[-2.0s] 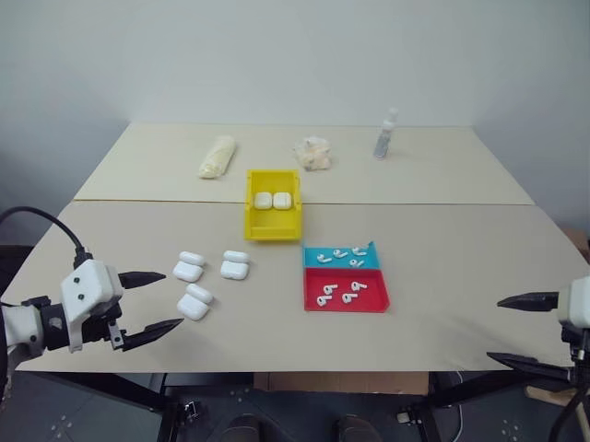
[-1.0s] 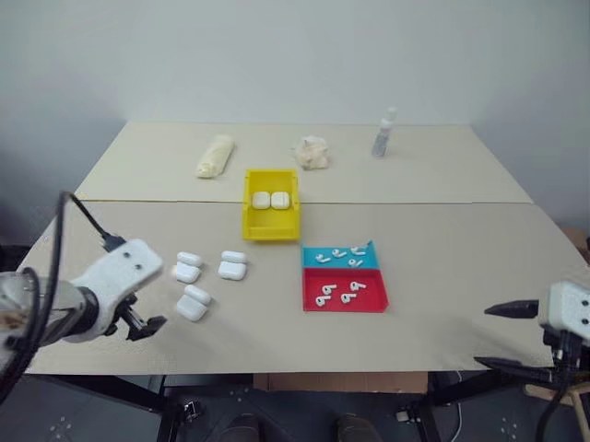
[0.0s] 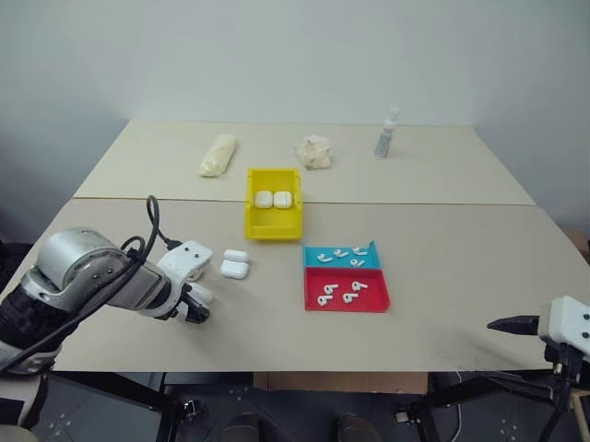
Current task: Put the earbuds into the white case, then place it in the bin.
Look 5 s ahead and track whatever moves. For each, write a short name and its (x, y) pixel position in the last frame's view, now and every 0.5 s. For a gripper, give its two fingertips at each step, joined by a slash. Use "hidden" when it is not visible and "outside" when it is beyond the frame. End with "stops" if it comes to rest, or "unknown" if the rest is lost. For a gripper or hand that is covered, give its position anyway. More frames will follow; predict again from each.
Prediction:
white earbud charging case: (195, 302) (195, 302) (196, 301) (215, 282) (247, 262) (265, 285) (265, 292) (262, 294) stops
left gripper: (183, 294)/(208, 315) (183, 296)/(208, 315) (185, 298)/(207, 313) (204, 279)/(226, 297) (237, 255)/(265, 275) (254, 278)/(281, 299) (254, 285)/(281, 307) (252, 288)/(280, 308) stops
right gripper: (487, 326)/(474, 372) (488, 326)/(474, 372) (486, 325)/(472, 371) (465, 310)/(456, 357) (413, 288)/(417, 340) (363, 288)/(361, 324) (347, 285)/(347, 308) (347, 288)/(347, 307) (347, 291)/(347, 305) stops

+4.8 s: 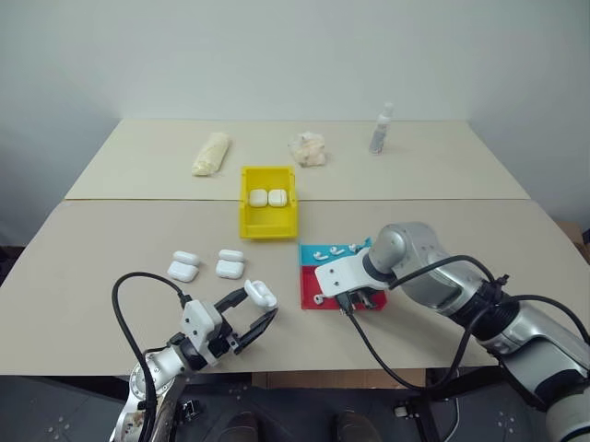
white earbud charging case: (260, 296) (260, 294) (266, 285) (273, 274) (296, 247) (303, 249) (303, 250) (304, 250) (291, 263) (268, 289) (270, 291)
white earbud: hidden hidden hidden (347, 242) (356, 150) (317, 208) (312, 225) (311, 230) (295, 249) (271, 279) (272, 282)
left gripper: (250, 291)/(277, 308) (250, 289)/(277, 307) (256, 280)/(284, 299) (263, 269)/(291, 292) (286, 242)/(315, 274) (293, 239)/(320, 280) (295, 239)/(321, 282) (295, 239)/(322, 281) (282, 251)/(306, 290) (260, 277)/(280, 310) (261, 280)/(283, 312)
right gripper: (345, 294)/(346, 303) (346, 294)/(346, 302) (346, 268)/(344, 278) (347, 235)/(342, 247) (357, 137)/(346, 156) (317, 193)/(309, 216) (312, 211)/(306, 233) (310, 217)/(305, 238) (334, 220)/(327, 247) (366, 222)/(359, 255) (354, 230)/(349, 256)

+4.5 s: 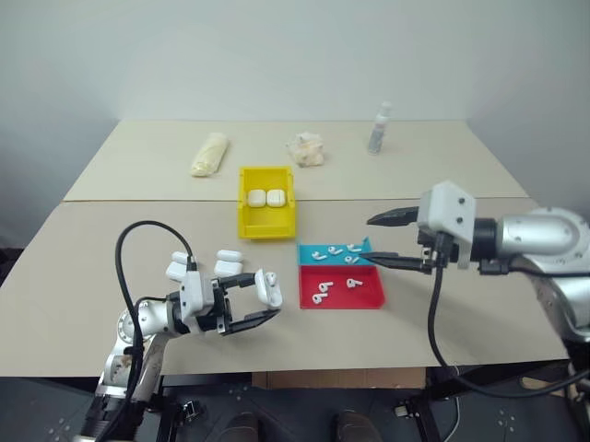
white earbud: (340, 253) hidden hidden hidden hidden hidden hidden hidden hidden (336, 253) (341, 231)
left gripper: (260, 277)/(280, 310) (261, 280)/(283, 312) (263, 284)/(286, 313) (263, 286)/(287, 314) (262, 283)/(286, 309) (264, 285)/(288, 313) (264, 285)/(289, 311) (262, 285)/(287, 310) (262, 285)/(287, 309) (262, 284)/(287, 309) (266, 276)/(291, 302)
right gripper: (366, 222)/(359, 255) (354, 230)/(349, 256) (343, 238)/(340, 256) (334, 245)/(333, 258) (334, 246)/(333, 259) (332, 246)/(331, 257) (330, 247)/(329, 257) (329, 247)/(328, 257) (330, 248)/(329, 257) (331, 249)/(330, 257) (339, 227)/(336, 236)

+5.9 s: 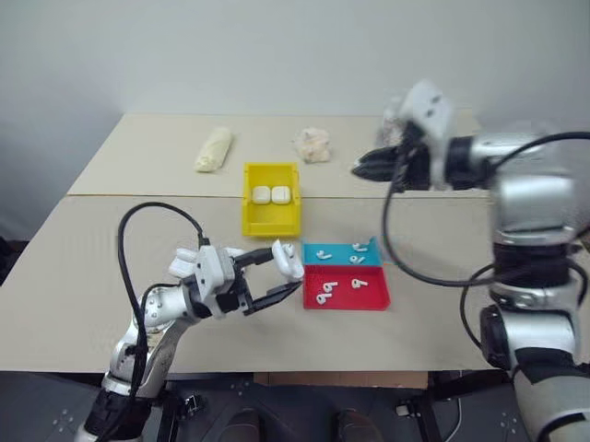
white earbud charging case: (288, 261) (314, 245) (326, 237) (328, 237) (330, 237) (329, 238) (350, 232) (366, 229) (357, 226) (329, 203) hidden
white earbud: (289, 250) (317, 234) (329, 227) (331, 227) (333, 227) (333, 227) (353, 221) (370, 216) hidden hidden hidden
white earbud: (357, 166) (383, 182) (354, 216) (345, 232) (342, 241) (338, 246) hidden hidden hidden hidden hidden
left gripper: (278, 252)/(302, 282) (305, 236)/(331, 270) (317, 229)/(342, 264) (319, 229)/(345, 265) (320, 229)/(347, 264) (319, 229)/(347, 264) (339, 222)/(360, 259) (355, 217)/(371, 255) (346, 214)/(367, 248) (316, 195)/(343, 222) (299, 187)/(330, 206)
right gripper: (359, 160)/(351, 171) (388, 174)/(377, 185) (361, 206)/(349, 217) (352, 223)/(341, 234) (353, 232)/(343, 244) (370, 234)/(360, 250) (352, 234)/(345, 244) (340, 234)/(336, 239) (362, 211)/(359, 215) (391, 190)/(389, 194) (395, 206)/(393, 210)

